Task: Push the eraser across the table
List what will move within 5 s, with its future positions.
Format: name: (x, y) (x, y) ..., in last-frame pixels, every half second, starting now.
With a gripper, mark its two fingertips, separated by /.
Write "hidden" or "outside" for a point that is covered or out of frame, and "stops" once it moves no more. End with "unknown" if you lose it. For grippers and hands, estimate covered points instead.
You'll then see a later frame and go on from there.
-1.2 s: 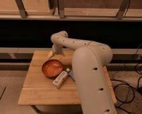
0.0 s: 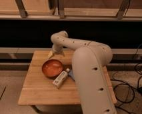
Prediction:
white paper cup: (76, 62) (76, 62) (76, 62) (76, 62) (76, 62) (76, 62) (76, 62) (76, 62) (79, 64) (82, 68) (83, 73)
dark red wrapped snack: hidden hidden hidden (83, 80) (83, 80) (83, 80) hidden (83, 80) (83, 80) (83, 80) (85, 83)
robot's right gripper: (49, 59)/(62, 57) (49, 59)/(62, 57) (52, 59)/(59, 57) (56, 56)/(59, 55) (63, 52)/(65, 51) (60, 56)/(62, 55) (64, 59)/(66, 58) (70, 56)/(72, 55) (79, 58)/(82, 57) (84, 61)/(86, 61) (77, 66)/(80, 66)

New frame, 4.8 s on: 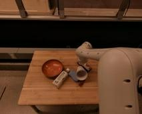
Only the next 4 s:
black and white eraser: (84, 67) (85, 66) (86, 66) (86, 66) (87, 65) (88, 64) (89, 64) (90, 65) hidden
dark red wrapped snack: (83, 80) (87, 88) stops
robot's right gripper: (80, 64)/(83, 64) (73, 66)/(75, 66) (73, 65)/(75, 64) (82, 66)/(85, 65) (87, 64)/(90, 64) (87, 65)/(89, 64) (82, 64)/(85, 63) (83, 67)/(85, 67) (90, 64)/(93, 63)

